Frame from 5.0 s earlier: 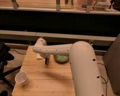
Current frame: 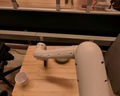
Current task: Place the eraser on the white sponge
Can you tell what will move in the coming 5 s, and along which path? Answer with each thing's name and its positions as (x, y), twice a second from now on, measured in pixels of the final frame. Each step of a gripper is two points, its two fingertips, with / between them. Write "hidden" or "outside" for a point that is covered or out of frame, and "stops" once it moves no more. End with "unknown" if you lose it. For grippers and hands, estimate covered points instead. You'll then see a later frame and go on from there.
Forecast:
black eraser: (45, 63) (46, 63) (46, 63) (46, 63) (46, 63) (47, 63) (47, 63) (47, 63) stops
robot's right gripper: (48, 60)/(45, 60) (48, 60)/(46, 60) (49, 60)/(47, 60) (50, 60)/(48, 60) (50, 60)/(48, 60) (50, 60)/(49, 60) (50, 60)/(49, 60) (50, 60)/(49, 60) stops

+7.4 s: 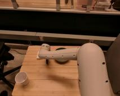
black eraser: (47, 62) (47, 62) (47, 61) (46, 57) (45, 56) (44, 56) (44, 56) (44, 56) stops
robot's right gripper: (49, 58)/(47, 58) (49, 57)/(46, 58) (48, 57)/(47, 57) (46, 52)/(45, 52) (46, 51)/(45, 51) (45, 52)/(44, 52) (45, 52)/(44, 53) (44, 52)/(43, 53) (44, 52)/(43, 53) (45, 52)/(41, 53) (45, 53)/(40, 54)

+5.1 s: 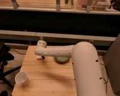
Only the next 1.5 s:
robot's right gripper: (45, 53)/(41, 54) (45, 53)/(40, 54) (45, 53)/(39, 55) (46, 53)/(38, 56)

